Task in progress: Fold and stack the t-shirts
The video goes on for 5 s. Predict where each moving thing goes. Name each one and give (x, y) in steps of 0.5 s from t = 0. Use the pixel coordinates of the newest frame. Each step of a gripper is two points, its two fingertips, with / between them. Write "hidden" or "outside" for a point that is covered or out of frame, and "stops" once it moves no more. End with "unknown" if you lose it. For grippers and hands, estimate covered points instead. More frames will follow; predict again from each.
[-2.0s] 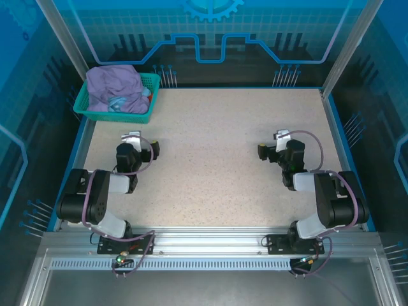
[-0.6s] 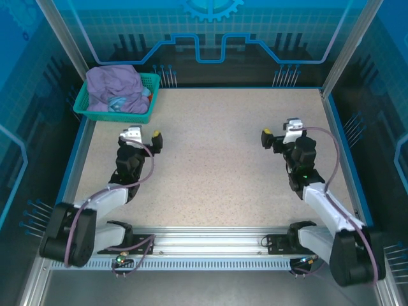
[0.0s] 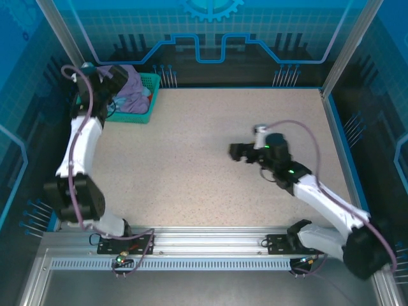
purple t-shirt: (117, 89) (117, 89) (118, 90) (120, 88) (187, 93) (225, 127) (251, 167) (258, 178) stops
robot's left gripper: (107, 90)/(121, 72) (128, 108)/(142, 98) (132, 102)/(133, 102) (132, 80)/(132, 80) (172, 16)/(173, 15) (207, 92)/(221, 88) (182, 152)/(197, 144) (192, 153)/(202, 148) (197, 146)/(197, 146) (192, 136)/(193, 135) (190, 140)/(190, 140)
robot's right gripper: (232, 145)/(252, 143) (203, 162)/(221, 154) (202, 162)/(220, 154) (203, 160)/(222, 153) (215, 141)/(236, 137) (250, 139)/(271, 145) (237, 148)/(256, 152) (216, 149)/(229, 150) (225, 151)/(225, 151) (217, 152)/(228, 153) (209, 156)/(219, 156)

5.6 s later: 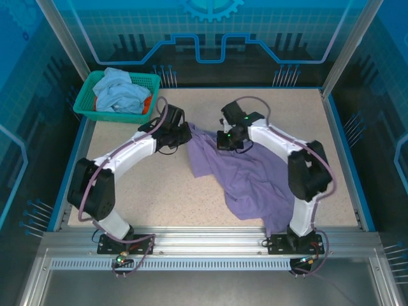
purple t-shirt: (253, 175) (226, 137) (210, 118) (207, 118) (215, 143) (215, 158) (215, 158) (221, 154) stops
robot's left gripper: (187, 136)/(188, 136) (157, 78)/(157, 77) (117, 57)/(117, 57) (84, 46)/(84, 46) (161, 32)/(162, 32) (162, 81)/(180, 76) (170, 129)/(179, 128) (167, 142)/(175, 141) (173, 133)/(184, 130) (160, 140)/(170, 136) (157, 166)/(166, 161)
robot's right gripper: (220, 148)/(220, 148) (281, 108)/(282, 108) (315, 97)/(315, 98) (337, 90)/(337, 90) (298, 88)/(299, 88) (282, 99)/(300, 105) (266, 142)/(274, 146) (270, 142)/(278, 146) (292, 132)/(302, 139) (259, 146)/(267, 150) (263, 163)/(271, 167)

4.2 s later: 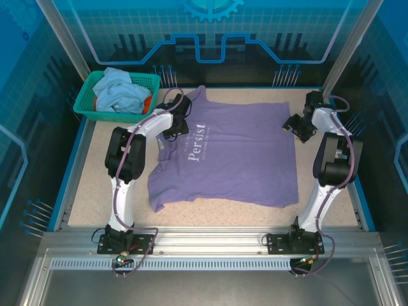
purple t-shirt: (224, 152) (224, 152) (224, 152) (228, 155) (231, 156) (232, 157) (233, 154) (234, 151) (234, 150) (232, 147) (229, 145)
robot's left gripper: (169, 135)/(180, 132) (158, 152)/(168, 148) (160, 162)/(166, 159) (153, 165)/(154, 165) (140, 164)/(148, 159) (175, 133)/(182, 130) (183, 120)/(189, 118) (168, 109)/(177, 105) (179, 120)/(183, 118) (179, 146)/(180, 146) (178, 132)/(182, 130)
robot's right gripper: (285, 130)/(296, 138) (258, 160)/(266, 164) (266, 163)/(273, 167) (273, 161)/(279, 166) (280, 157)/(289, 167) (271, 127)/(279, 133) (267, 122)/(274, 128) (261, 109)/(271, 119) (263, 115)/(276, 126) (271, 157)/(285, 169) (292, 168)/(303, 184)

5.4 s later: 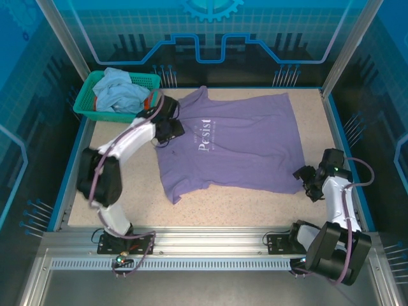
robot's left gripper: (167, 138)/(179, 133) (169, 192)/(178, 190) (176, 209)/(186, 207) (179, 200)/(187, 198) (175, 197)/(183, 197) (180, 196)/(180, 196) (184, 197)/(184, 197) (189, 200)/(190, 200) (187, 202)/(187, 202) (183, 201)/(184, 201) (173, 197)/(174, 197)
robot's right gripper: (297, 178)/(307, 192) (290, 184)/(300, 196) (287, 184)/(297, 196) (283, 182)/(293, 194) (282, 179)/(292, 191) (283, 179)/(293, 190) (303, 185)/(309, 196) (306, 187)/(311, 197) (303, 187)/(308, 196) (303, 188)/(303, 188) (306, 176)/(307, 176)

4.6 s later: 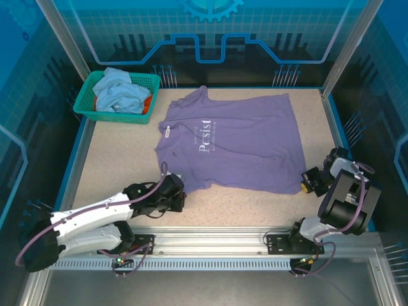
purple t-shirt: (229, 145) (228, 145) (228, 138) (229, 134) (230, 134) (230, 133) (230, 133) (229, 139) (227, 148) (227, 156) (227, 156)
robot's left gripper: (181, 201)/(182, 201) (172, 195)/(173, 195) (174, 163)/(175, 162) (174, 134)/(174, 134) (169, 123)/(175, 120) (180, 141)/(184, 140) (183, 157)/(184, 157) (173, 169)/(176, 167) (161, 186)/(164, 184) (159, 183)/(167, 177) (176, 180)/(189, 172)
robot's right gripper: (303, 187)/(303, 188) (307, 171)/(307, 171) (304, 155)/(305, 155) (298, 148)/(299, 148) (301, 144)/(305, 154) (280, 142)/(287, 150) (256, 155)/(261, 158) (254, 161)/(262, 166) (249, 179)/(258, 184) (263, 173)/(275, 183) (293, 168)/(301, 178)

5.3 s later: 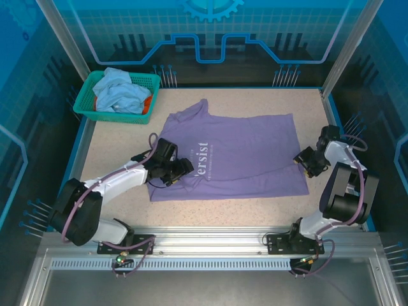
robot's left gripper: (179, 178)/(191, 171) (181, 178)/(193, 171) (181, 178)/(190, 174) (180, 178)/(191, 173) (179, 177)/(191, 171) (176, 182)/(188, 176) (181, 182)/(188, 178) (188, 171)/(188, 171) (192, 161)/(193, 161) (192, 144)/(197, 141) (161, 152)/(169, 146)
robot's right gripper: (296, 163)/(304, 172) (295, 161)/(301, 167) (296, 166)/(297, 166) (304, 167)/(304, 167) (299, 159)/(308, 169) (266, 159)/(280, 168) (237, 174)/(251, 178) (236, 173)/(249, 177) (236, 173)/(249, 177) (234, 173)/(249, 177) (208, 157)/(220, 157)

